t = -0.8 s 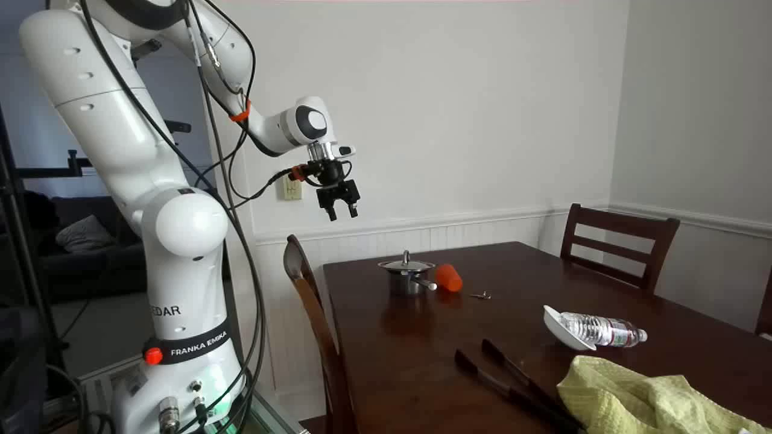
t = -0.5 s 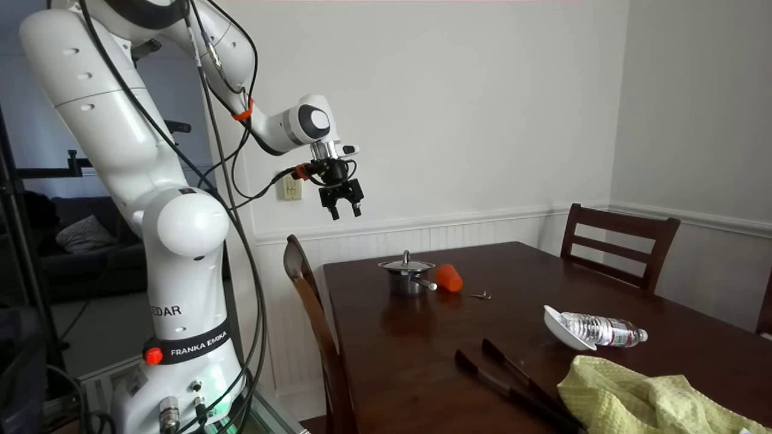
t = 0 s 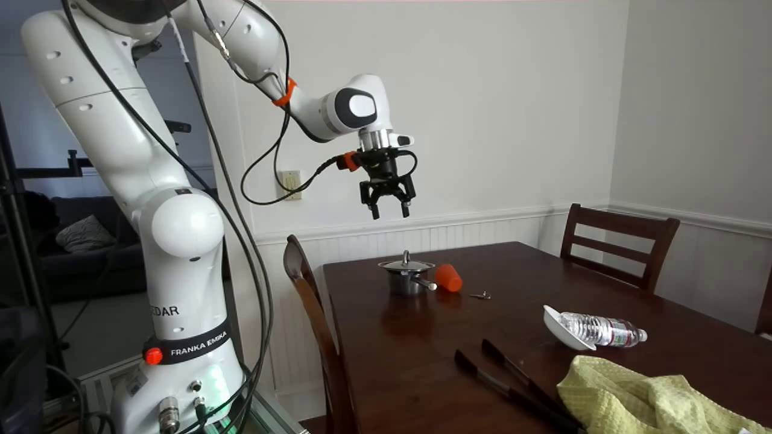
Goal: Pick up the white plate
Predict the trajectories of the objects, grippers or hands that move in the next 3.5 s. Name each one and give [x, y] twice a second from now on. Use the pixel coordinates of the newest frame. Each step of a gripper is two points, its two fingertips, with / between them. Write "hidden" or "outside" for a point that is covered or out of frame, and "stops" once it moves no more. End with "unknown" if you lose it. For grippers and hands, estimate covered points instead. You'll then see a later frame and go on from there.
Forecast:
gripper: [405, 216]/[378, 219] [480, 201]/[448, 204] [508, 207]/[476, 209] [512, 217]/[474, 219] [558, 253]/[514, 255] [565, 260]/[521, 262] [556, 283]/[516, 287] [561, 305]/[524, 310]

